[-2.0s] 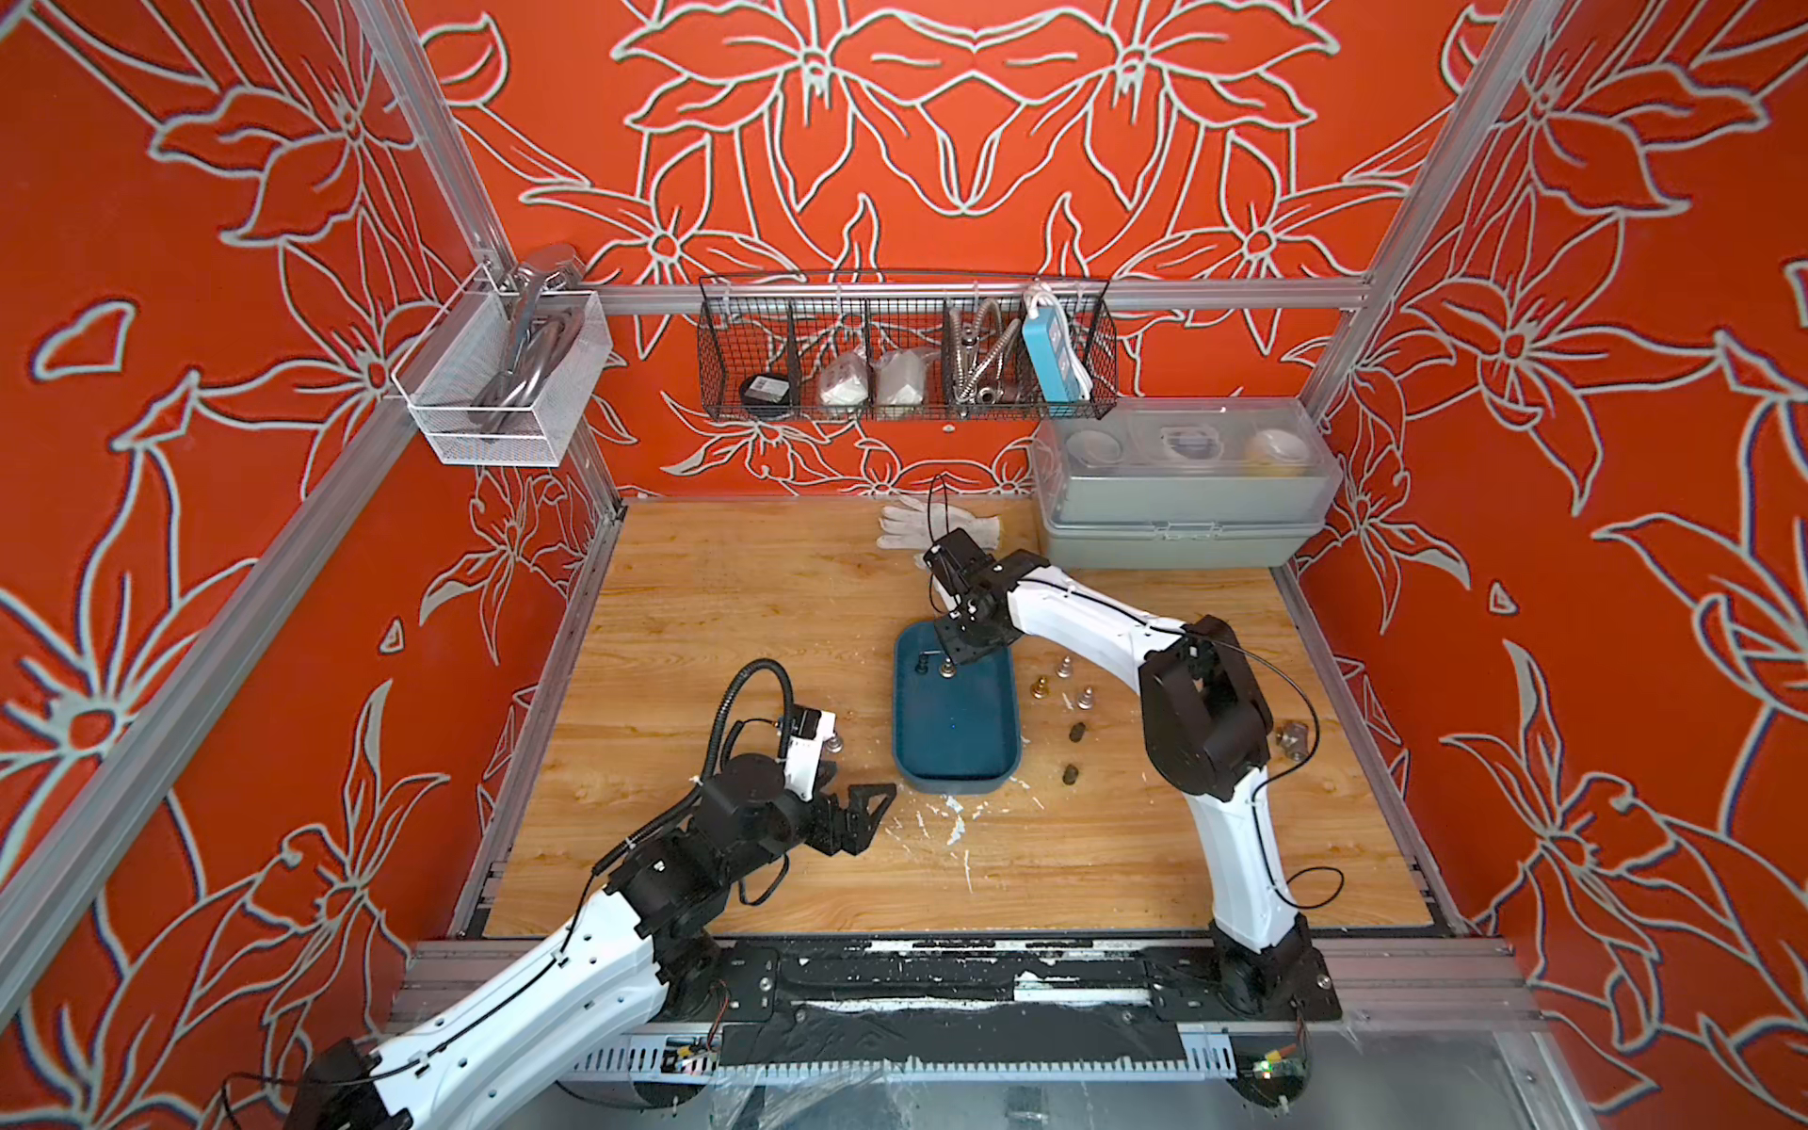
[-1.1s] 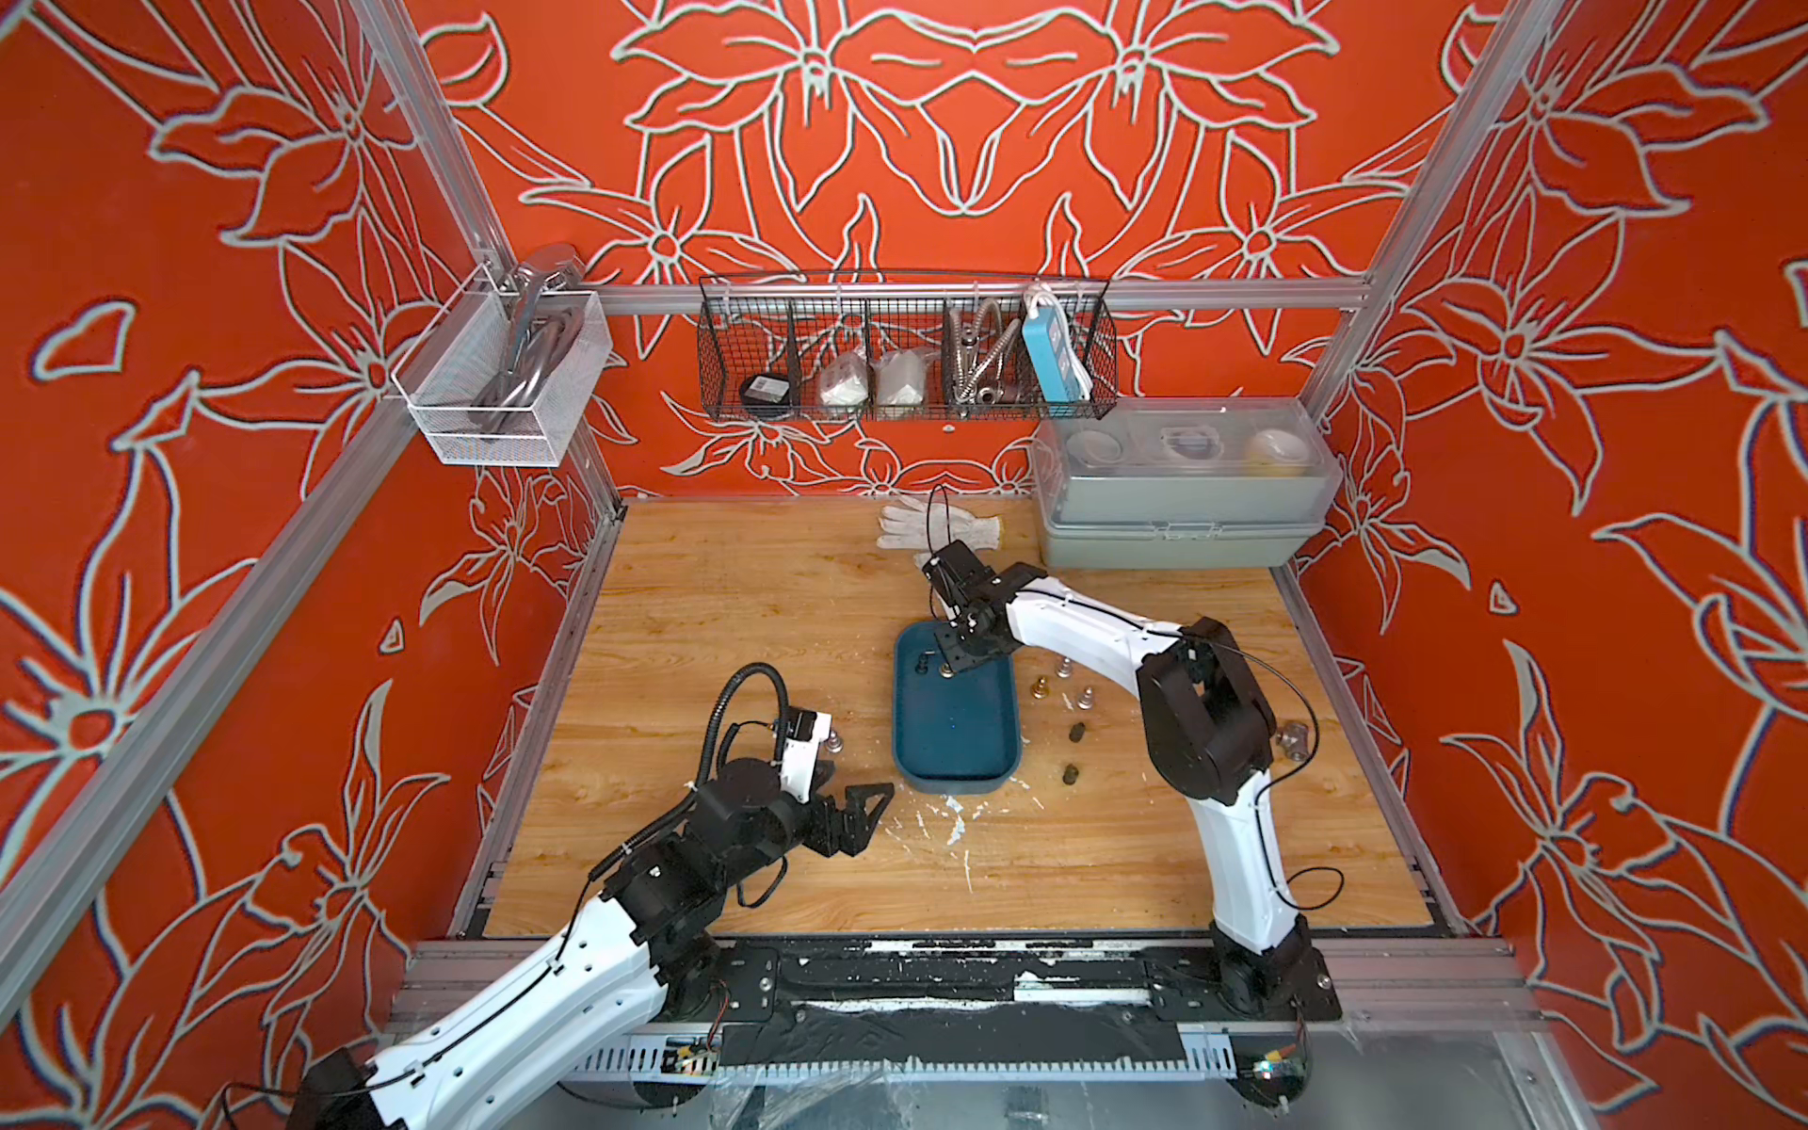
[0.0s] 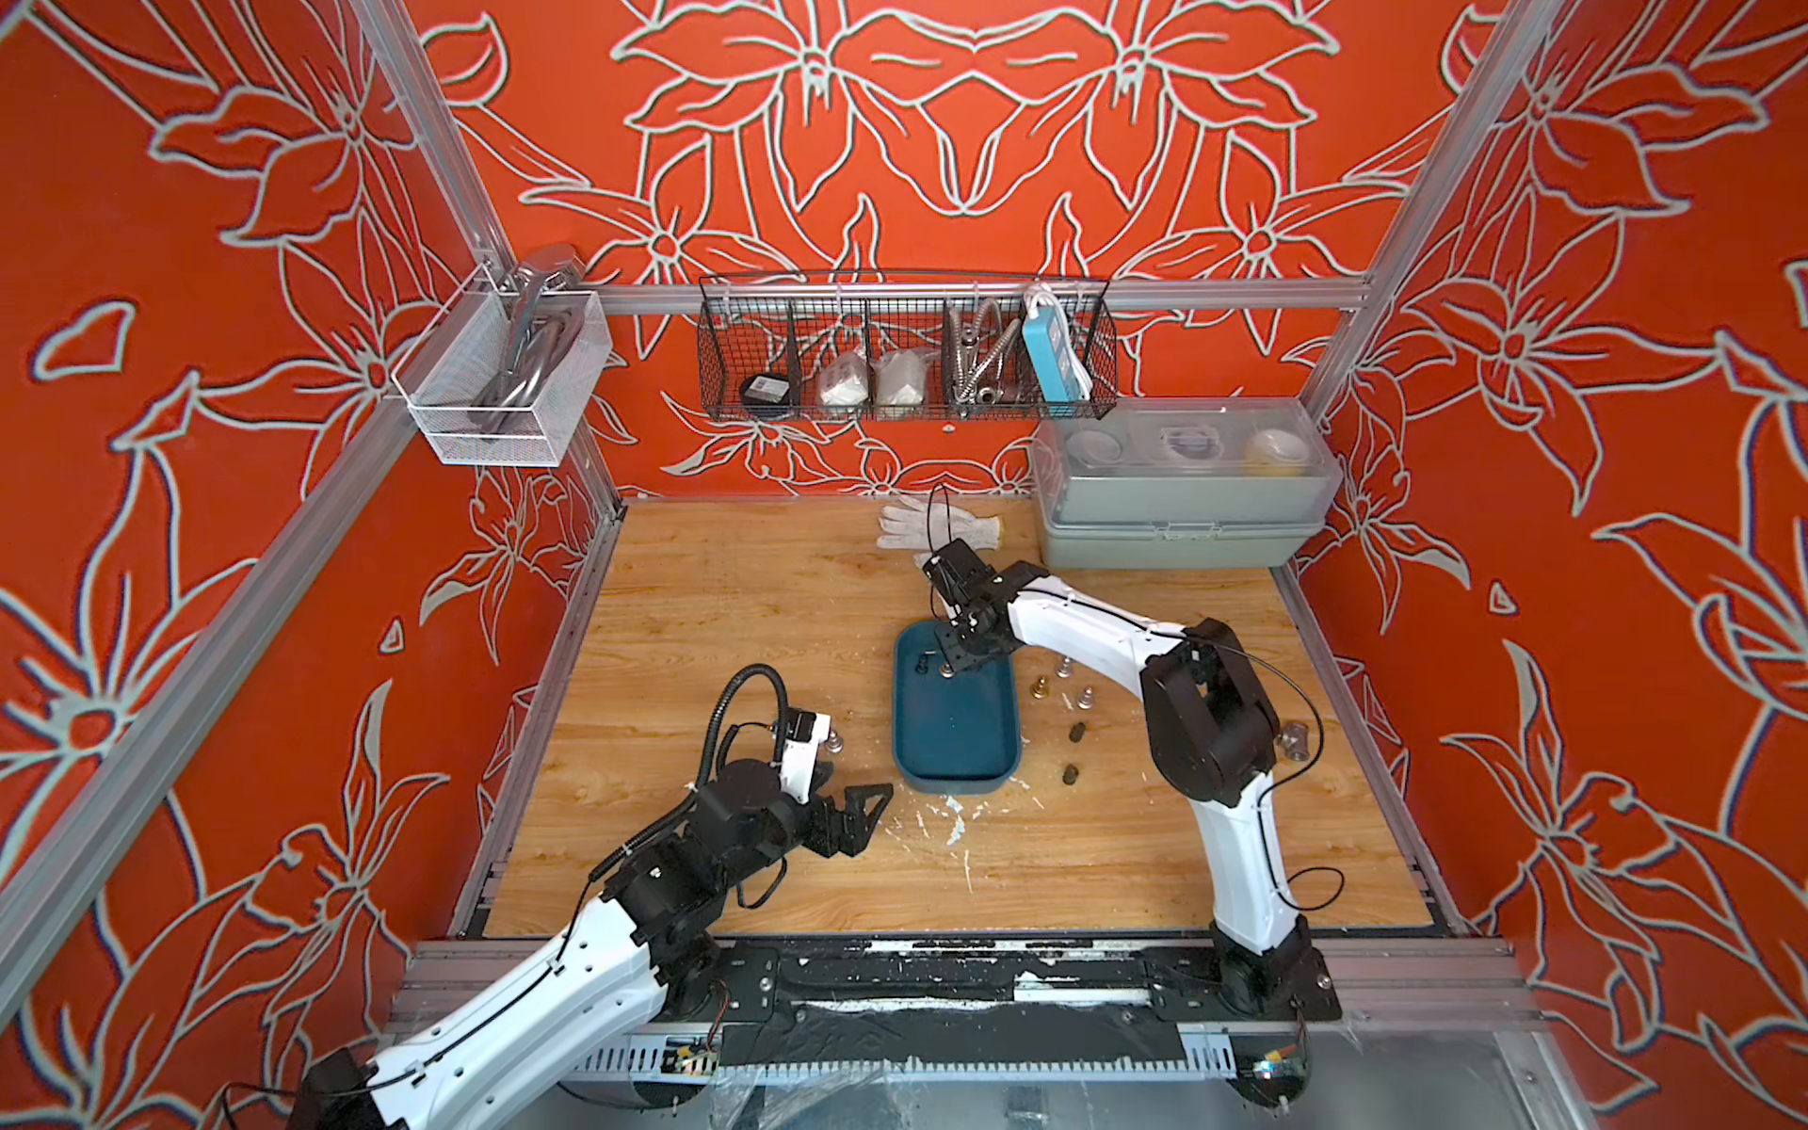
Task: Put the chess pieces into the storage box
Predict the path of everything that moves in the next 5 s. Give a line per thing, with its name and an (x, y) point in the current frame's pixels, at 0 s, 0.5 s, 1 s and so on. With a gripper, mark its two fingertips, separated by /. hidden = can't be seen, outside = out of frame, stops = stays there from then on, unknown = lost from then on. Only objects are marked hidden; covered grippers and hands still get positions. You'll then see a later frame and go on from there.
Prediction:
silver chess piece: (833, 743) (833, 743) (833, 743) (833, 743) (833, 743) (833, 743) (833, 743) (833, 743) (833, 735) (877, 702) (922, 679)
robot's left gripper: (837, 770)/(890, 791) (832, 767)/(885, 781) (806, 703)/(845, 694) (812, 708)/(836, 705) (824, 723)/(842, 723) (824, 734)/(843, 735) (830, 736)/(845, 737) (832, 736)/(843, 737) (833, 734)/(841, 734) (892, 658)/(899, 660) (928, 673)/(934, 675)
robot's right gripper: (961, 653)/(976, 646) (960, 642)/(985, 631) (996, 664)/(1027, 651) (984, 713)/(1010, 695) (990, 710)/(1017, 687) (990, 706)/(1018, 683) (990, 708)/(1017, 685) (989, 710)/(1017, 687) (990, 710)/(1018, 688) (1009, 700)/(1043, 679) (1018, 693)/(1055, 674)

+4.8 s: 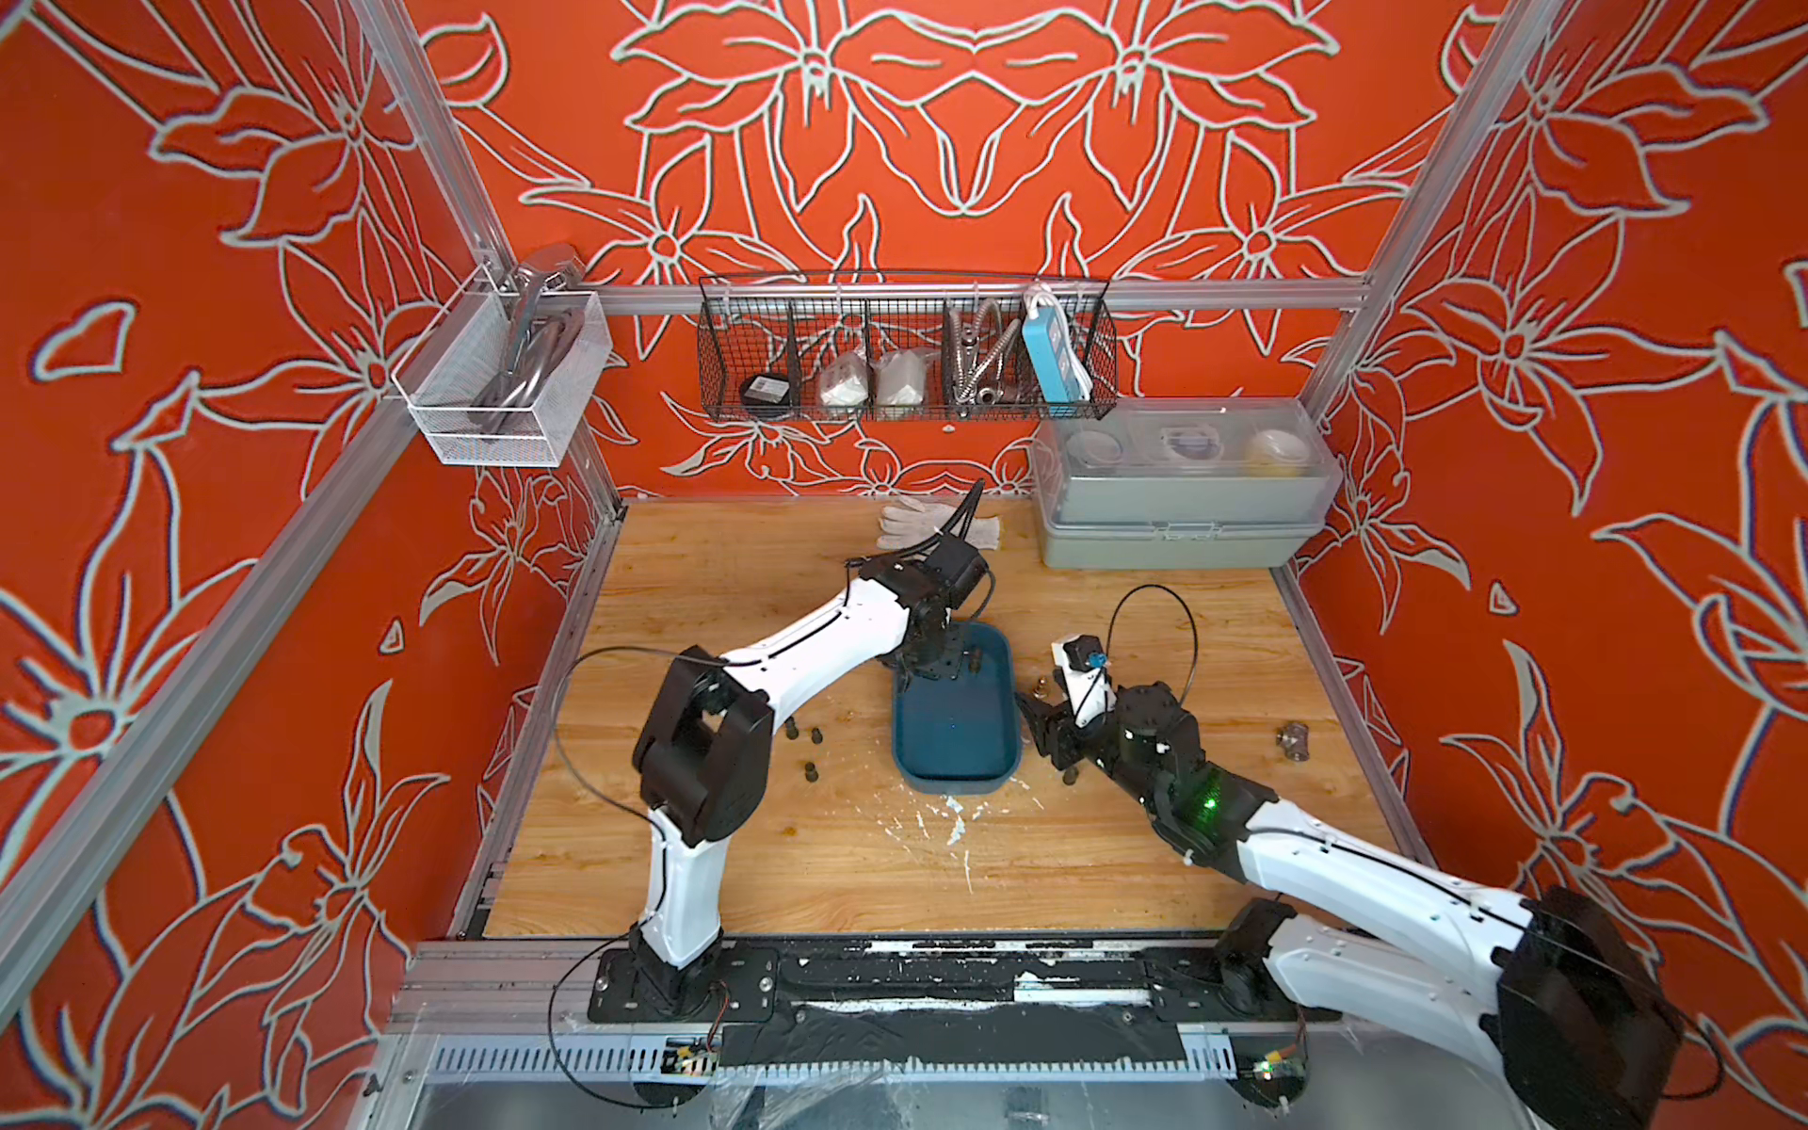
robot's left gripper: (925, 663)/(933, 665) (930, 671)/(936, 673) (924, 679)/(932, 682) (921, 680)/(934, 683) (914, 666)/(940, 673) (815, 690)/(848, 689) (805, 711)/(833, 710) (812, 713)/(834, 713) (810, 721)/(829, 720) stops
robot's right gripper: (1017, 694)/(1054, 675) (1018, 692)/(1056, 673) (1019, 692)/(1056, 673) (1020, 692)/(1057, 673) (1019, 693)/(1057, 673) (1000, 707)/(1034, 681) (990, 721)/(1021, 692) stops

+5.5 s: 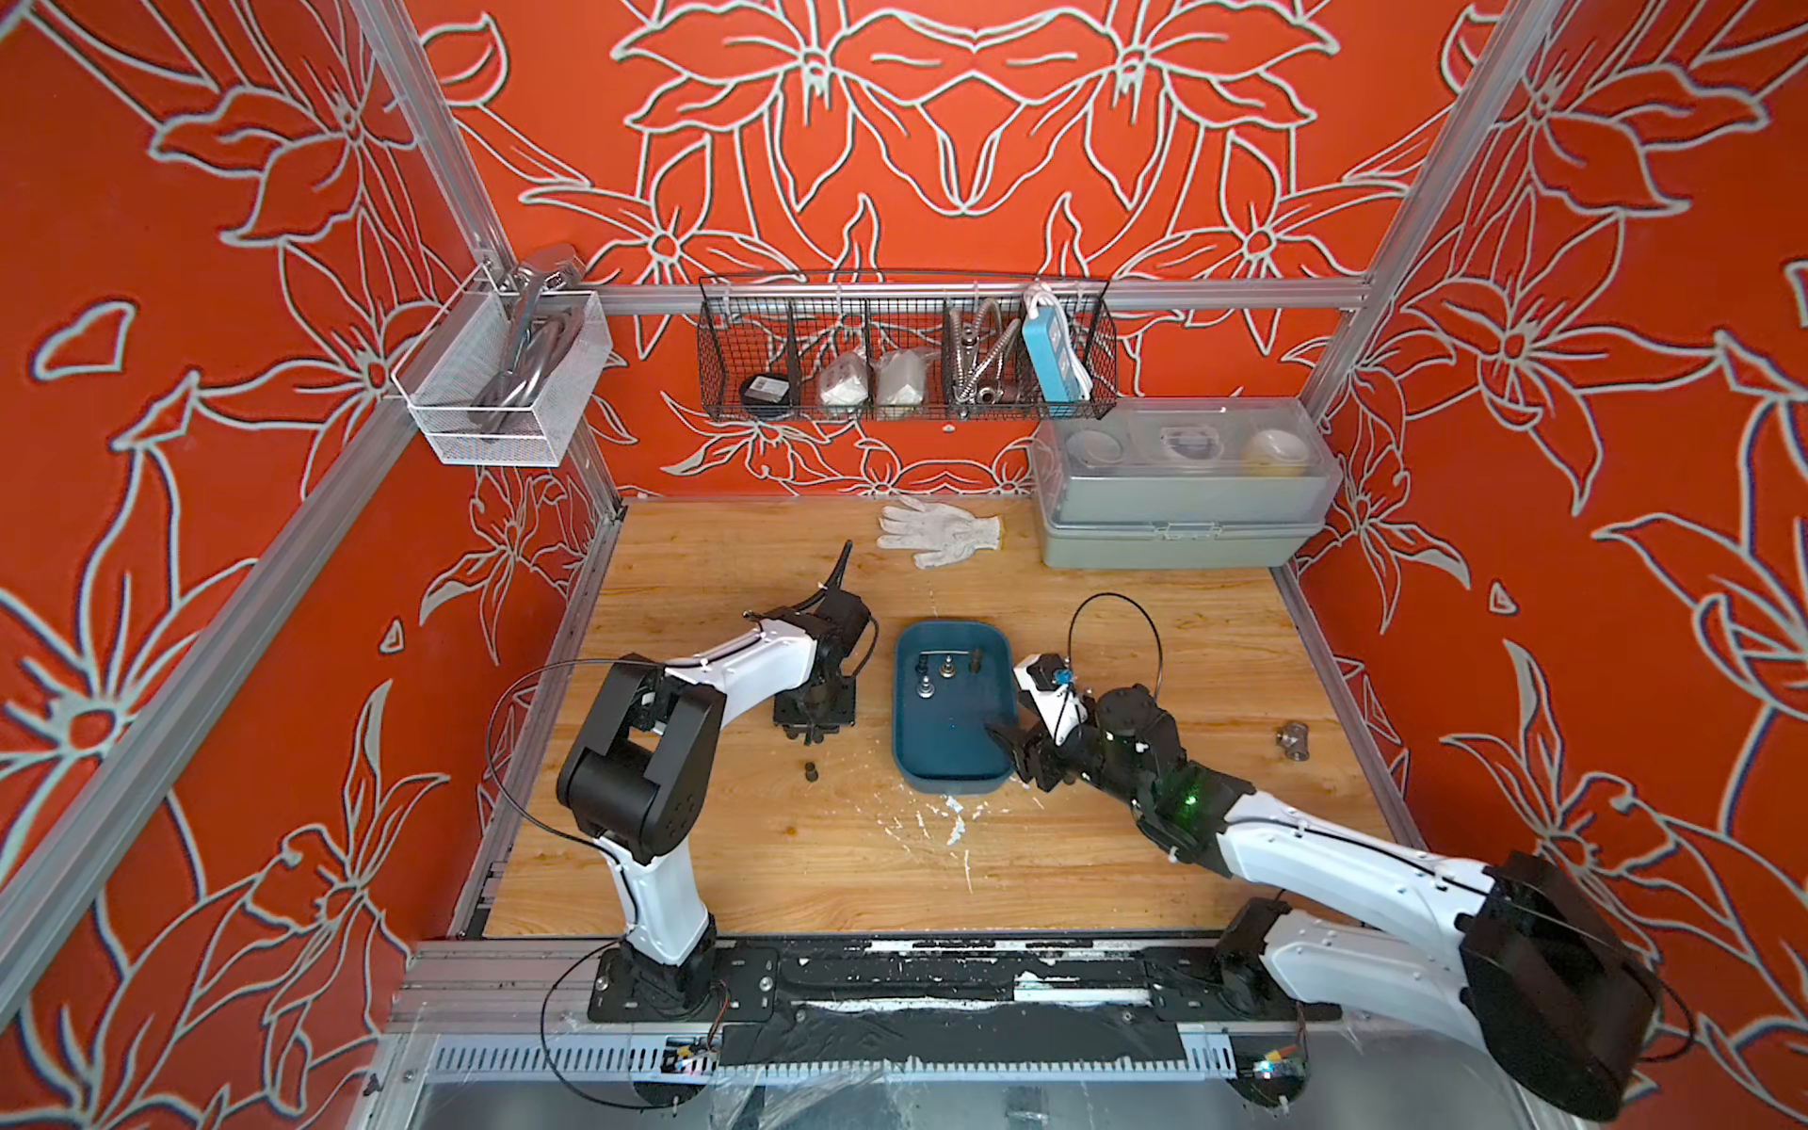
black chess piece: (814, 734) (814, 734) (814, 734) (814, 734) (829, 718) (885, 671) (937, 661) (945, 672) stops
robot's left gripper: (814, 726)/(824, 726) (815, 726)/(824, 726) (818, 726)/(823, 726) (818, 726)/(823, 726) (834, 709)/(840, 709) (890, 647)/(897, 647) (938, 649)/(944, 651) (951, 660)/(957, 662) stops
robot's right gripper: (985, 727)/(1017, 699) (986, 727)/(1017, 699) (986, 724)/(1018, 696) (987, 723)/(1018, 695) (992, 717)/(1026, 691) (1007, 696)/(1045, 674) stops

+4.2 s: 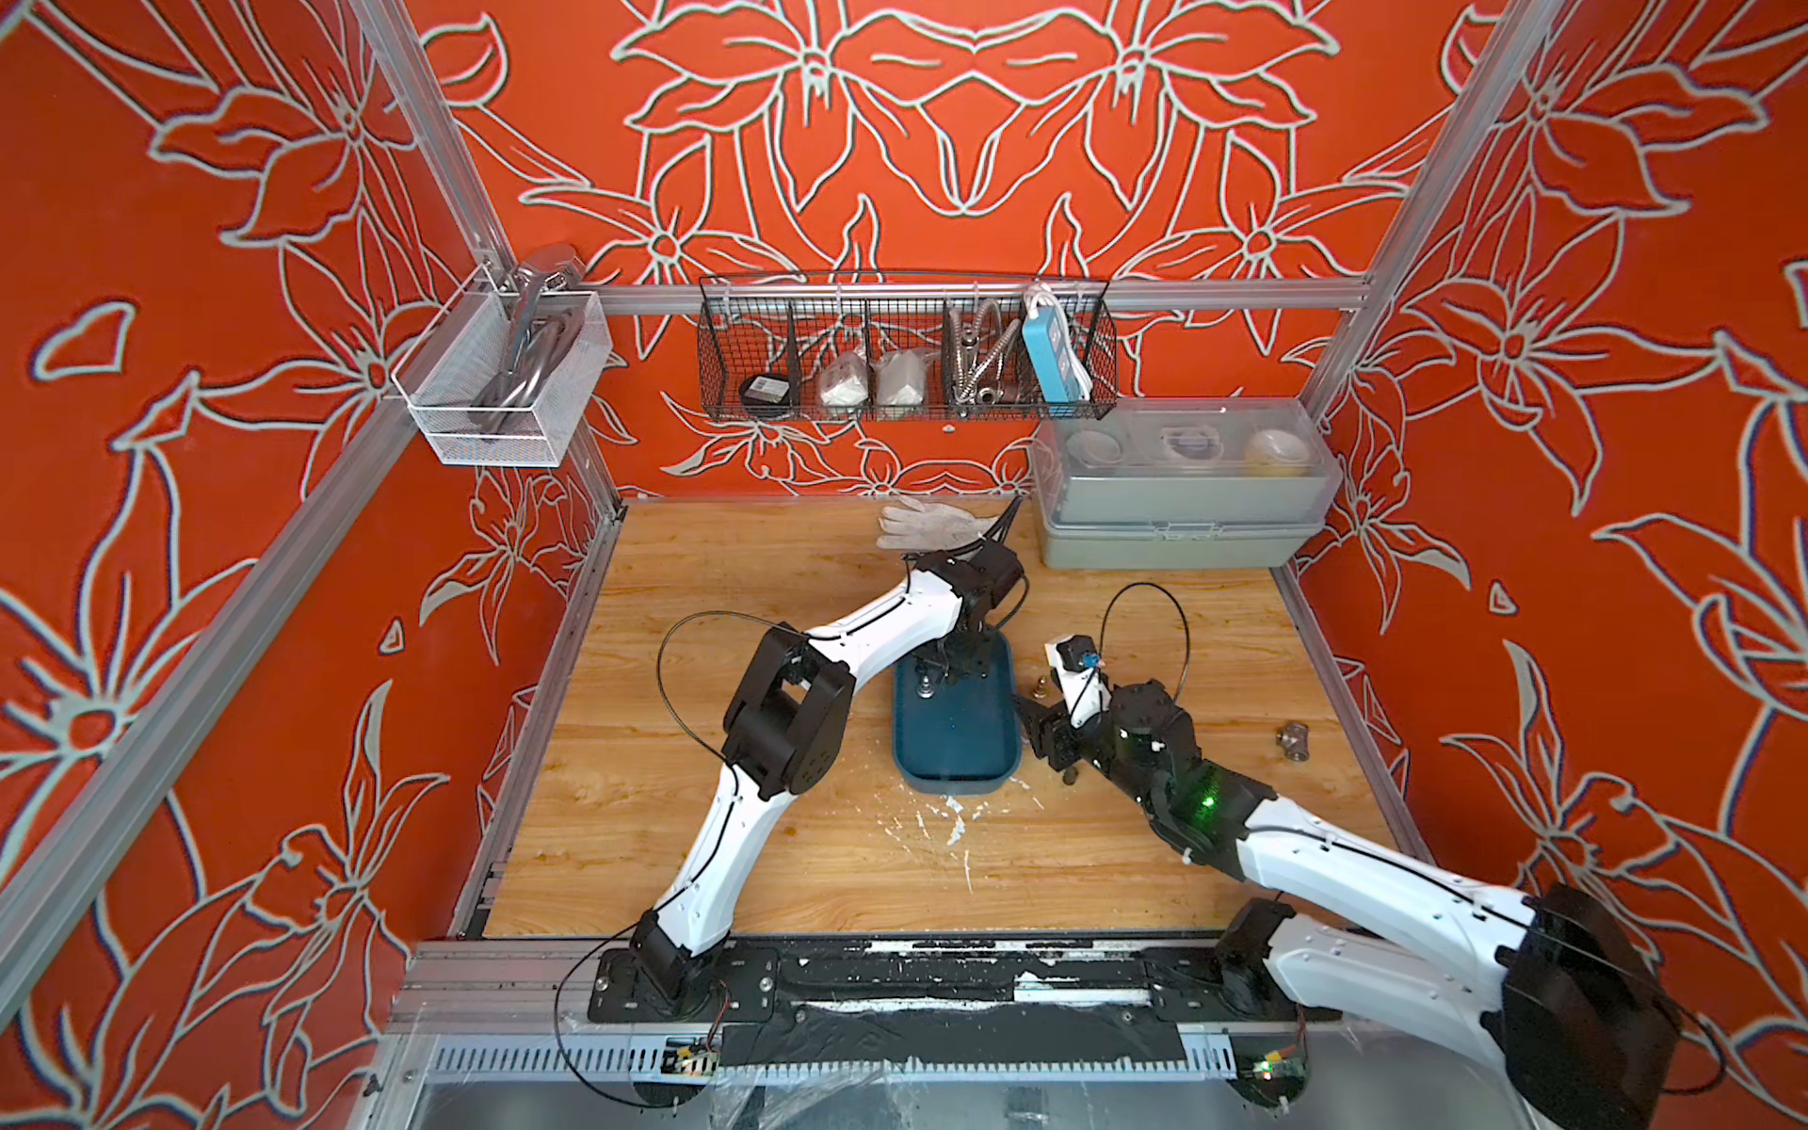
robot's left gripper: (954, 667)/(960, 669) (949, 674)/(955, 676) (951, 670)/(957, 672) (951, 678)/(957, 680) (951, 677)/(960, 680) (947, 676)/(963, 681) (951, 658)/(971, 663) (891, 694)/(931, 704) (886, 752)/(924, 766) stops
robot's right gripper: (1012, 696)/(1051, 675) (1012, 696)/(1051, 675) (1012, 696)/(1051, 675) (1012, 696)/(1051, 675) (1012, 696)/(1051, 675) (1012, 696)/(1051, 675) (1018, 695)/(1058, 674) (1074, 646)/(1118, 643) (1073, 709)/(1110, 706) (1067, 716)/(1096, 715) (1064, 714)/(1089, 715)

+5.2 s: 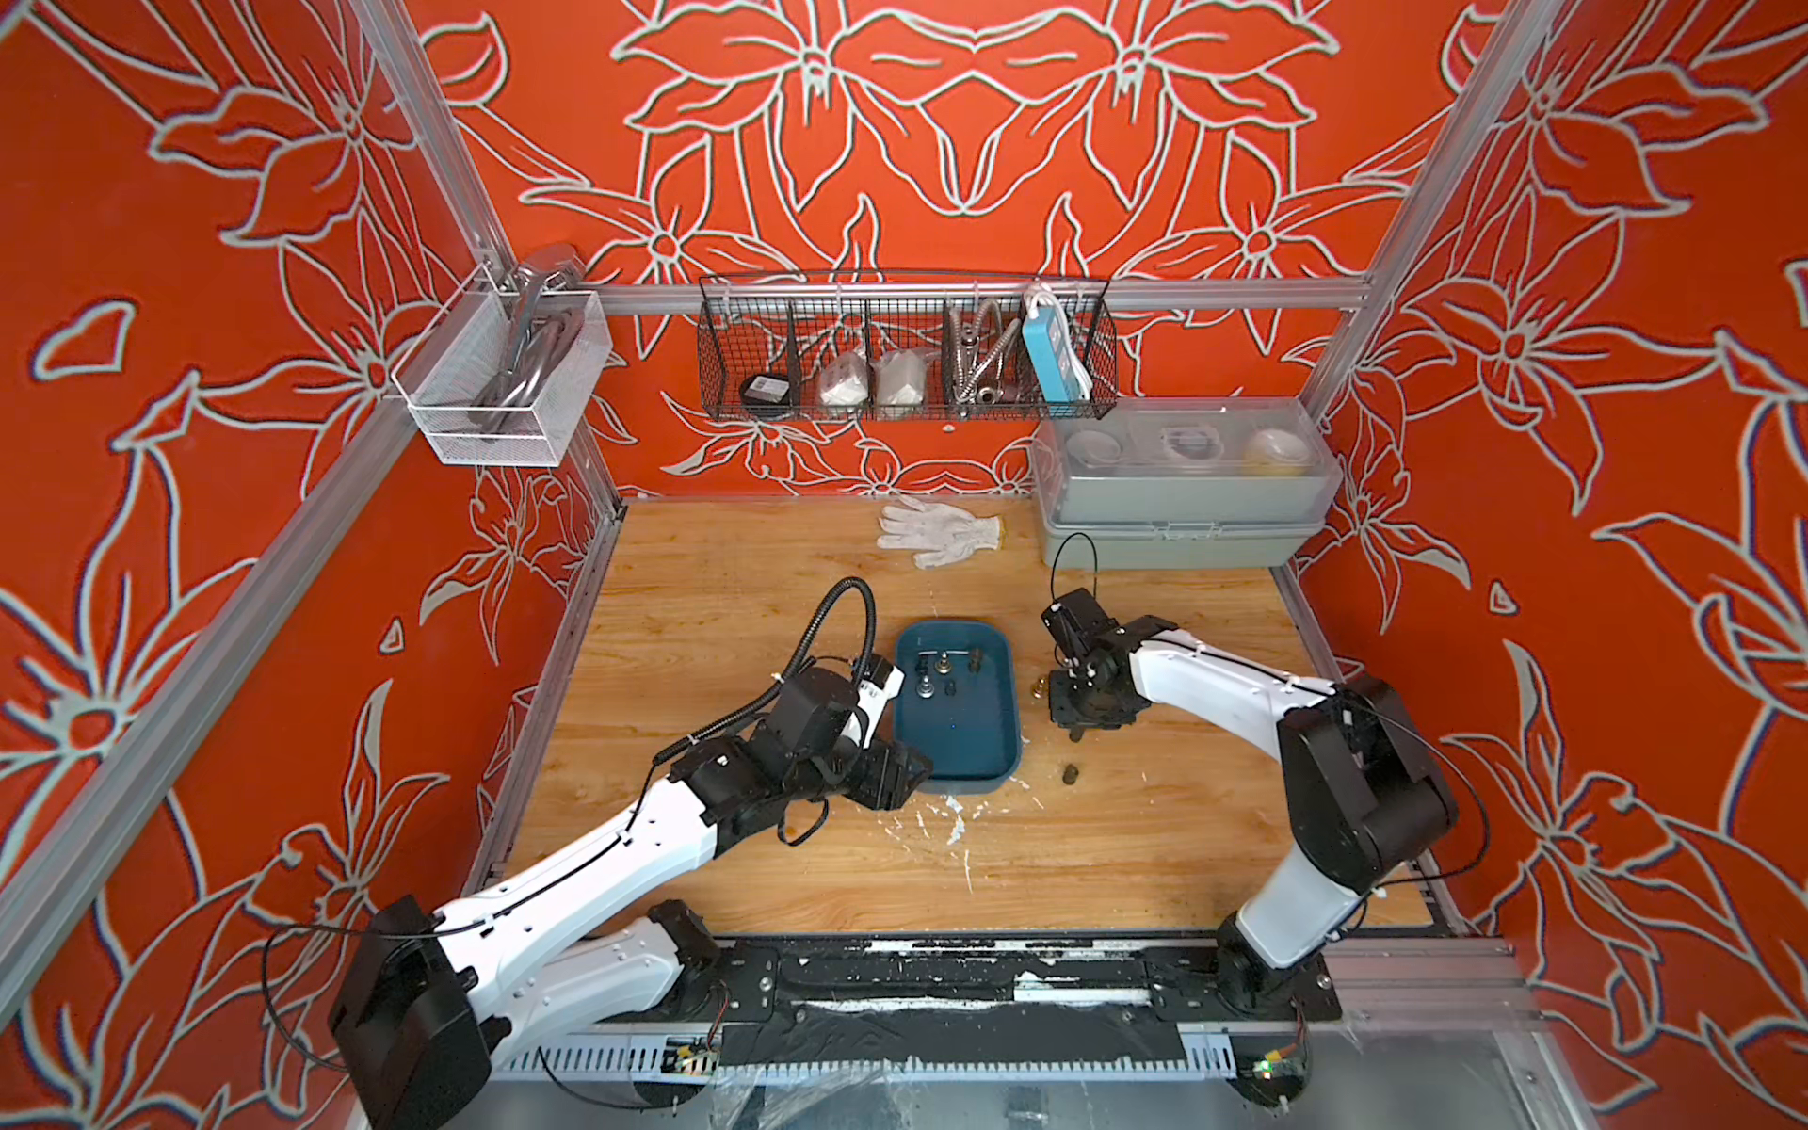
black chess piece: (1076, 732) (1076, 732) (1076, 732) (1076, 732) (1076, 722) hidden hidden hidden hidden (975, 686) (975, 686)
robot's left gripper: (893, 753)/(931, 768) (893, 753)/(931, 769) (893, 754)/(932, 770) (894, 755)/(933, 770) (889, 751)/(929, 766) (872, 742)/(915, 750) (853, 742)/(897, 744) stops
robot's right gripper: (1065, 716)/(1088, 716) (1067, 718)/(1085, 718) (1070, 725)/(1085, 725) (1071, 725)/(1083, 725) (1073, 718)/(1086, 718) (1048, 668)/(1060, 667) (989, 654)/(1001, 651) (972, 662)/(984, 659) (968, 672)/(979, 668) stops

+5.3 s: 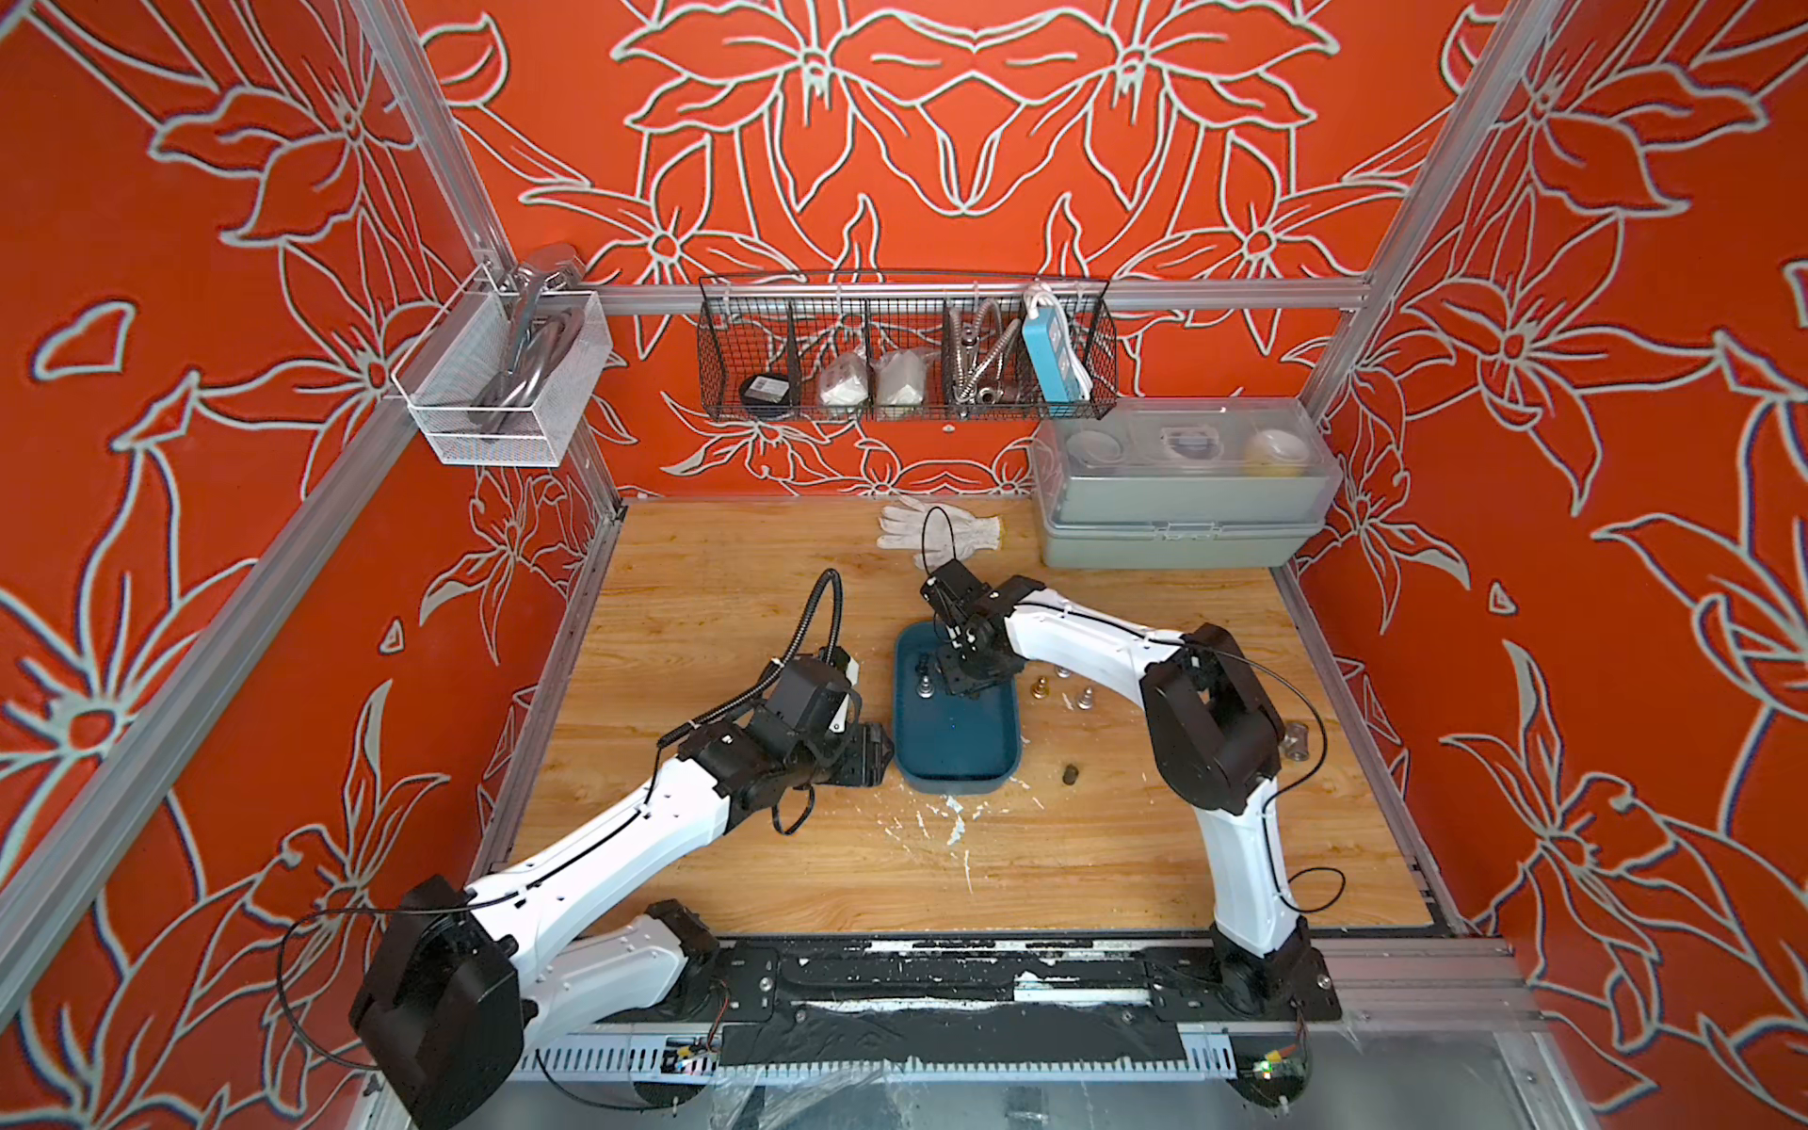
robot's left gripper: (847, 748)/(891, 750) (796, 753)/(837, 744) (784, 767)/(817, 761) (796, 762)/(821, 760) (803, 762)/(825, 761) (789, 732)/(821, 732) (773, 712)/(802, 708) (786, 713)/(800, 711) stops
robot's right gripper: (960, 683)/(980, 676) (960, 657)/(990, 647) (1009, 693)/(1045, 677) (1008, 703)/(1041, 682) (1005, 699)/(1039, 677) (1003, 704)/(1037, 682) stops

